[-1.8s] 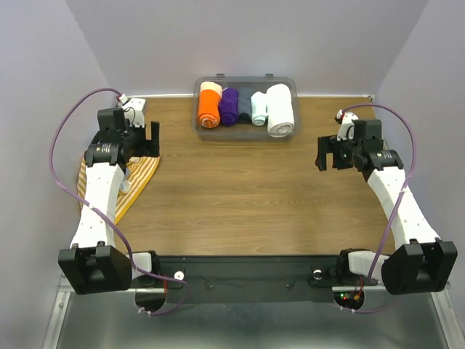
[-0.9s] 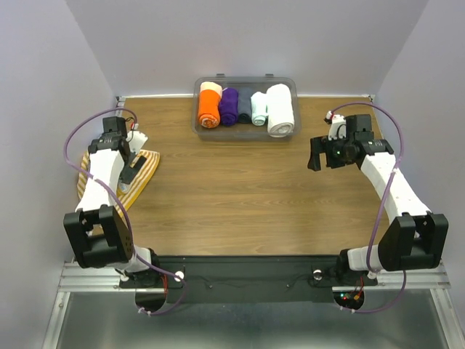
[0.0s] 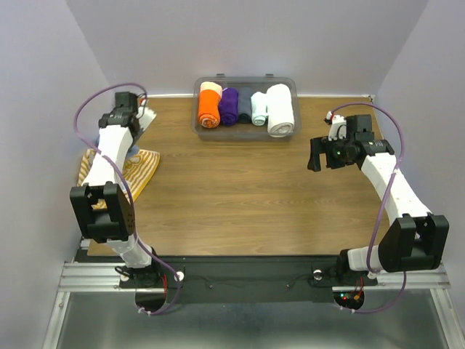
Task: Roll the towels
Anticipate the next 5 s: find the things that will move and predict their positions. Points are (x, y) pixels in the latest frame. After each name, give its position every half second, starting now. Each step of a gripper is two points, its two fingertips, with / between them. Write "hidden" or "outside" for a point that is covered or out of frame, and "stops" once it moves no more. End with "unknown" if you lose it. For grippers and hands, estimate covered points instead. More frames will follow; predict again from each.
blue bear-print towel: (122, 148) (183, 160) (244, 172) (249, 203) (243, 203) (243, 203) (243, 203) (243, 203) (243, 203) (243, 202) (248, 181)
robot's left gripper: (117, 148)/(117, 148) (212, 130)/(212, 130) (265, 130)/(265, 130) (212, 170)/(212, 170) (189, 174)/(192, 176) (171, 159)/(181, 169) (169, 155)/(176, 170) (198, 179)/(191, 197) (209, 191)/(195, 203) (206, 188)/(206, 188) (200, 138)/(200, 138)
robot's right gripper: (308, 166)/(330, 162) (321, 155)/(344, 154) (321, 156)/(343, 156) (320, 159)/(340, 157) (302, 184)/(313, 179) (289, 190)/(298, 186) (284, 185)/(291, 182) (284, 186)/(284, 186) (282, 187)/(282, 187) (283, 187)/(283, 187) (300, 165)/(300, 165)

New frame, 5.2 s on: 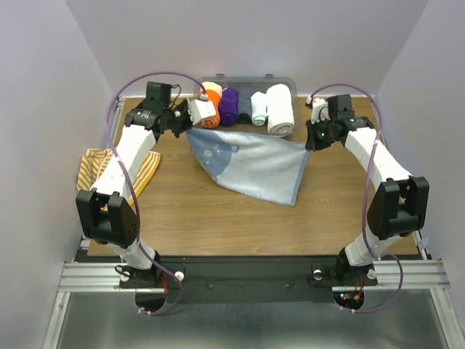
blue bear-print towel: (251, 164) (247, 127) (248, 166) (239, 182) (238, 182) (238, 182) (238, 182) (238, 182) (238, 186) (238, 192) (238, 194)
robot's left gripper: (193, 123)/(193, 123) (181, 105)/(181, 105) (179, 129)/(179, 129) (183, 149)/(188, 151) (163, 147)/(170, 153) (168, 192)/(172, 205) (170, 193)/(171, 207) (176, 199)/(175, 210) (172, 212)/(170, 216) (180, 157)/(182, 168) (175, 145)/(183, 150)
robot's right gripper: (308, 146)/(308, 146) (320, 122)/(320, 122) (325, 140)/(325, 140) (300, 157)/(317, 151) (310, 174)/(321, 166) (300, 212)/(305, 201) (295, 207)/(299, 199) (297, 204)/(297, 204) (299, 217)/(300, 214) (288, 173)/(296, 164) (293, 164)/(301, 162)

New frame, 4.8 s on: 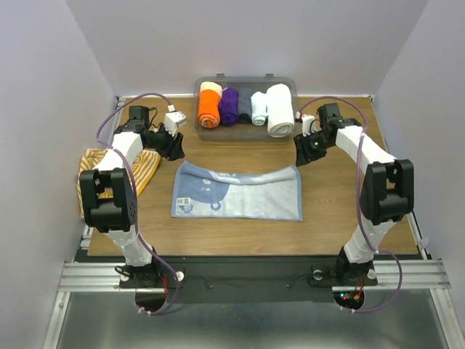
blue bear-print towel: (238, 194) (238, 194) (238, 194) (238, 194) (238, 194) (238, 194) (238, 194) (237, 183) (237, 187) (236, 190) (236, 192)
robot's left gripper: (179, 149)/(185, 155) (174, 145)/(183, 150) (178, 149)/(187, 154) (180, 156)/(188, 159) (182, 158)/(188, 160) (184, 162)/(188, 163) (186, 163)/(186, 163) (178, 147)/(178, 147) (177, 159)/(177, 159) (174, 175)/(174, 175) (175, 184)/(175, 184)
robot's right gripper: (296, 165)/(304, 161) (290, 168)/(299, 166) (291, 167)/(291, 167) (290, 168)/(290, 168) (290, 167)/(290, 167) (290, 167)/(290, 167) (291, 166)/(291, 166) (300, 154)/(300, 154) (299, 156)/(299, 156) (301, 168)/(301, 168) (301, 180)/(301, 180)

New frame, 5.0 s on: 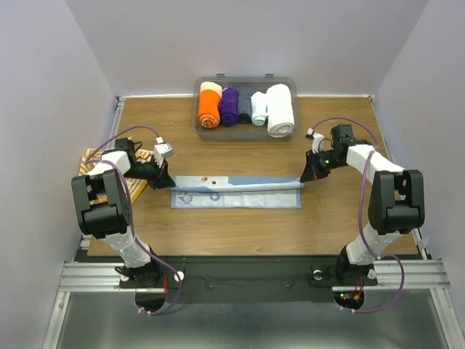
blue bear-print towel: (236, 192) (236, 192) (236, 192) (236, 192) (234, 193) (234, 193) (234, 194) (236, 202) (242, 205) stops
robot's left gripper: (175, 184)/(175, 184) (172, 187)/(176, 194) (170, 178)/(173, 187) (174, 186)/(176, 195) (188, 189)/(191, 197) (194, 166)/(199, 173) (192, 164)/(199, 170) (199, 172)/(205, 176) (224, 163)/(230, 168) (224, 154)/(230, 167) (255, 250)/(254, 262)
robot's right gripper: (301, 180)/(301, 180) (298, 188)/(303, 186) (297, 174)/(301, 172) (290, 194)/(294, 191) (288, 205)/(291, 203) (280, 216)/(281, 214) (270, 201)/(271, 200) (263, 218)/(263, 218) (256, 225)/(257, 224) (276, 188)/(277, 187) (286, 180)/(288, 180)

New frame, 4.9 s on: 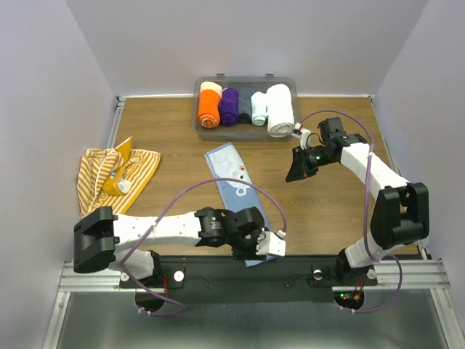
blue bear-print towel: (243, 205) (243, 205) (243, 205) (243, 205) (242, 204) (240, 202) (238, 196) (237, 193) stops
robot's left gripper: (254, 244)/(252, 256) (261, 264)/(258, 276) (262, 261)/(260, 272) (261, 261)/(258, 272) (259, 263)/(259, 264) (255, 263)/(255, 263) (250, 226)/(250, 226) (242, 212)/(242, 212) (242, 207)/(242, 207) (242, 204)/(242, 204) (237, 203)/(237, 203)

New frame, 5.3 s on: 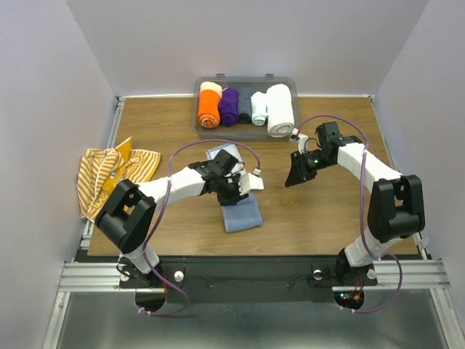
blue bear-print towel: (235, 189) (235, 189) (237, 187) (247, 199) (246, 191) stops
robot's left gripper: (235, 198)/(236, 204) (231, 168)/(235, 174) (239, 172)/(242, 177) (261, 190)/(263, 195) (251, 170)/(253, 175) (235, 141)/(243, 167) (223, 193)/(227, 219) (240, 215)/(238, 239) (245, 222)/(243, 235) (245, 231)/(245, 232) (245, 224)/(245, 224)
robot's right gripper: (286, 185)/(288, 185) (283, 184)/(285, 183) (291, 171)/(293, 171) (305, 157)/(307, 157) (304, 157)/(307, 157) (294, 163)/(306, 161) (279, 173)/(296, 165) (276, 168)/(292, 162) (278, 165)/(293, 159) (279, 171)/(293, 162) (282, 178)/(295, 167)

